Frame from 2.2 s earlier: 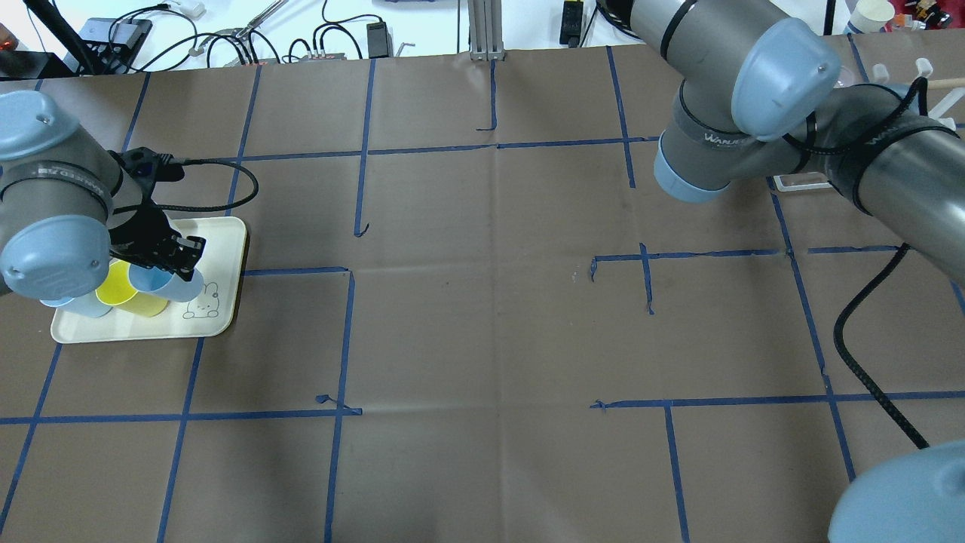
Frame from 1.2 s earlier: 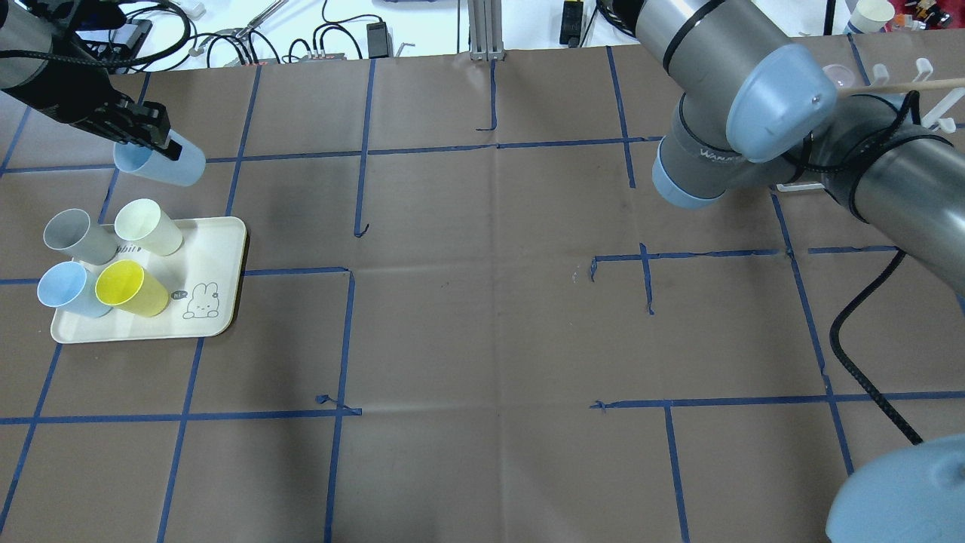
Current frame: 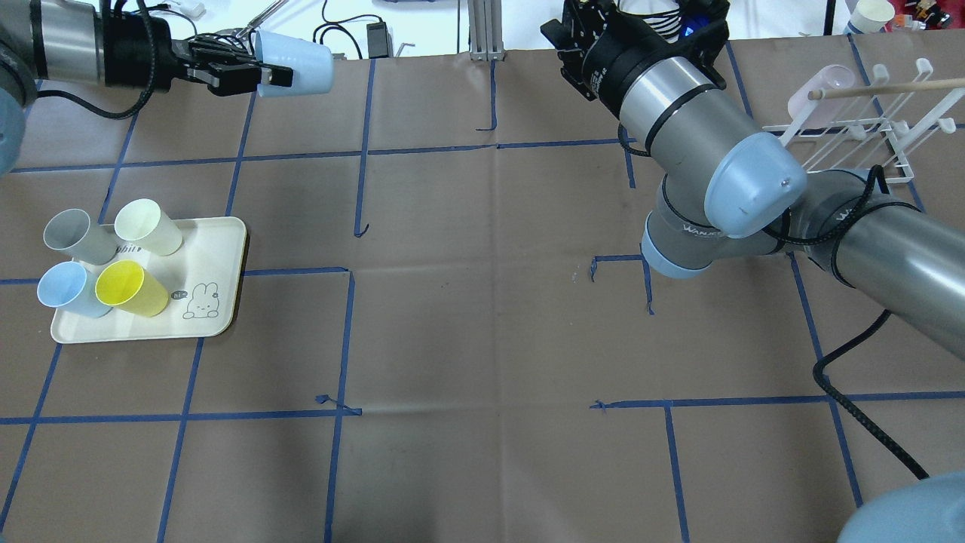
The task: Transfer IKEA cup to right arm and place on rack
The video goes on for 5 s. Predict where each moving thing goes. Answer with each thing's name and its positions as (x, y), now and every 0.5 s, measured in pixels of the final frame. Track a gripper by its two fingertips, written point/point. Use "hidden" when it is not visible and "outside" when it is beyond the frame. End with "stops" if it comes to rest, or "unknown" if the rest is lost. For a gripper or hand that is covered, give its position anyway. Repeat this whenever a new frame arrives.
light blue cup: (294, 66) (353, 65) (405, 56) (427, 59) (448, 62) (459, 65) (464, 67) stops
robot's left gripper: (291, 77)/(291, 78) (350, 82)/(350, 83) (407, 74)/(407, 76) (431, 67)/(432, 68) (455, 80)/(457, 82) (462, 82)/(464, 83) (466, 83)/(467, 84) (478, 86)/(479, 87) stops
robot's right gripper: outside/(548, 22) outside/(542, 59) (541, 13)/(538, 84) (535, 40)/(534, 109) (532, 45)/(531, 113) (509, 44)/(512, 111) (482, 32)/(487, 98) (476, 22)/(482, 87) (476, 30)/(482, 95) (478, 36)/(484, 100) (477, 27)/(482, 87)

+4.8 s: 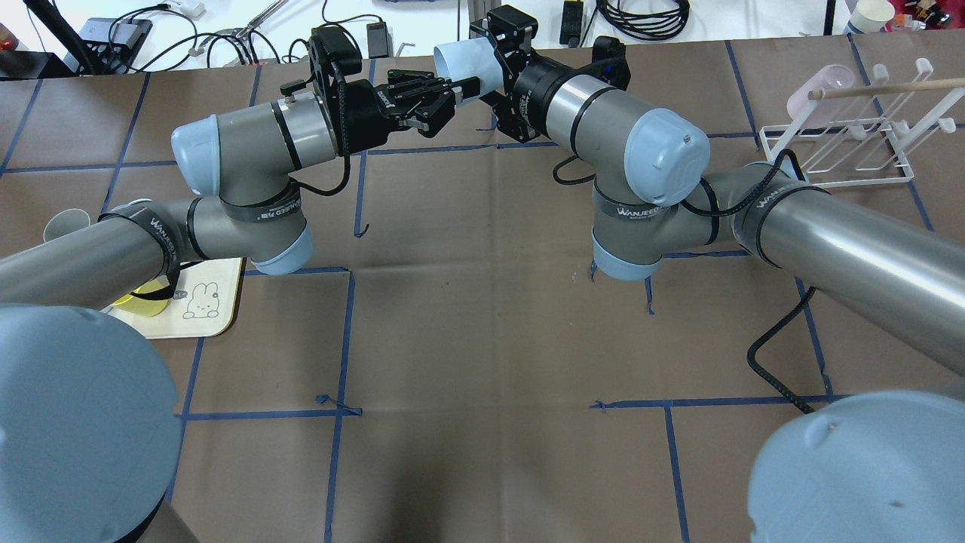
light blue cup: (469, 66) (469, 65) (468, 64) (467, 63) (481, 60) (509, 52) (536, 45) (618, 36) (729, 23) (840, 13) (931, 17)
robot's left gripper: (478, 82)/(479, 83) (478, 81)/(479, 82) (478, 81)/(479, 82) (476, 76)/(480, 79) (456, 63)/(482, 84) (410, 45)/(439, 64) (372, 37)/(403, 41) (331, 47)/(371, 36) (283, 88)/(332, 70) (273, 131)/(329, 110) (242, 144)/(309, 128)
robot's right gripper: (477, 28)/(483, 91) (477, 28)/(481, 86) (476, 30)/(480, 83) (473, 31)/(478, 80) (474, 31)/(478, 79) (487, 25)/(491, 73) (535, 9)/(551, 48) outside/(644, 16) outside outside outside

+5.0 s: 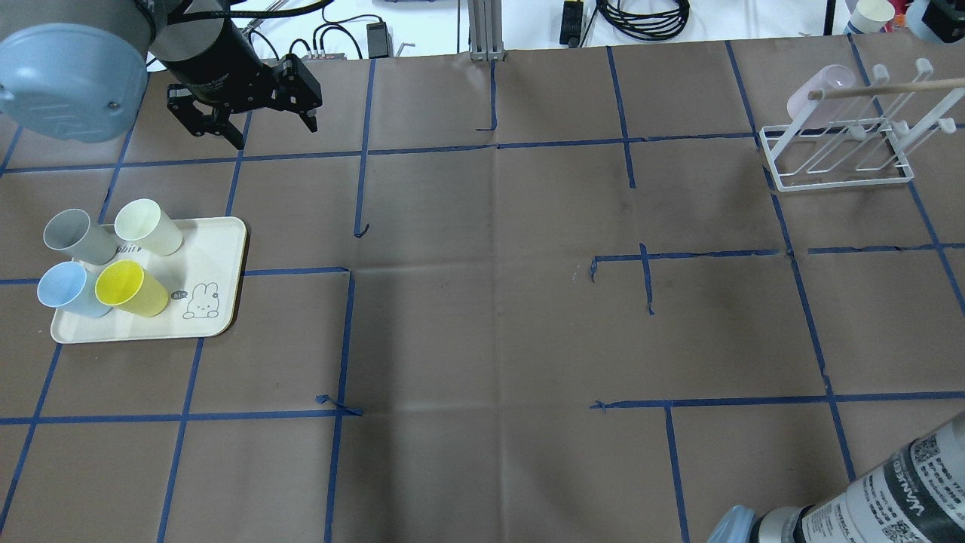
light blue cup: (930, 17) (942, 26) (941, 30) (930, 36) (925, 40) (924, 43) (925, 44) (925, 46) (911, 68) (902, 85) (901, 87)
robot's left gripper: (246, 143)/(312, 126) (214, 150)/(286, 140) (214, 154)/(285, 152) (209, 147)/(280, 147) (215, 165)/(285, 163) (219, 164)/(290, 159) (211, 164)/(283, 160) (208, 167)/(281, 163) stops
robot's right gripper: outside outside (938, 7)/outside (923, 16)/(962, 7) (914, 22)/(953, 13) (913, 28)/(951, 19) (915, 29)/(952, 21) (914, 30)/(952, 23) (913, 35)/(951, 27) (914, 38)/outside (919, 33)/outside

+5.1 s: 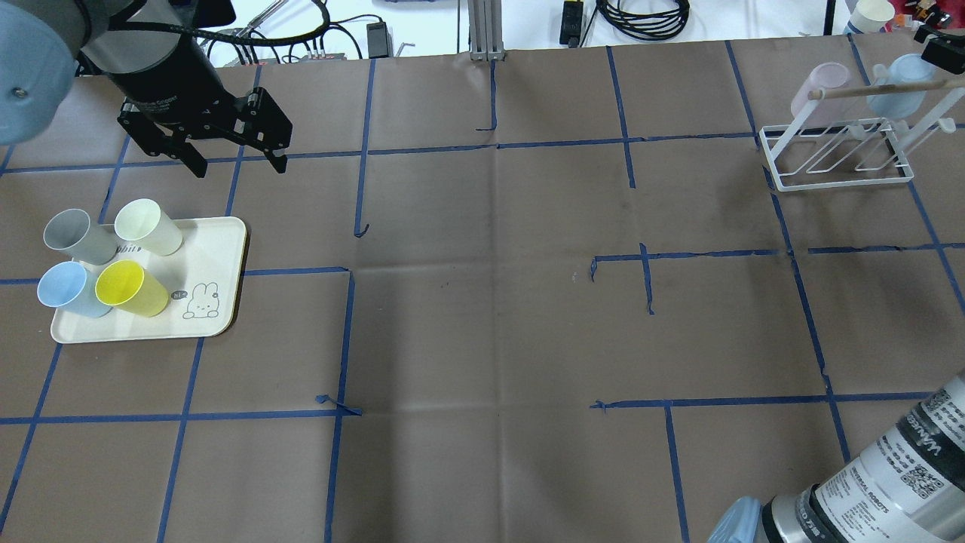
robot's right gripper: (922, 29)/outside outside outside outside (767, 3)/(825, 1) (700, 67)/(761, 66) (639, 135)/(707, 132) (605, 208)/(678, 199) (623, 216)/(702, 208) (644, 208)/(725, 204) (667, 208)/(750, 204)

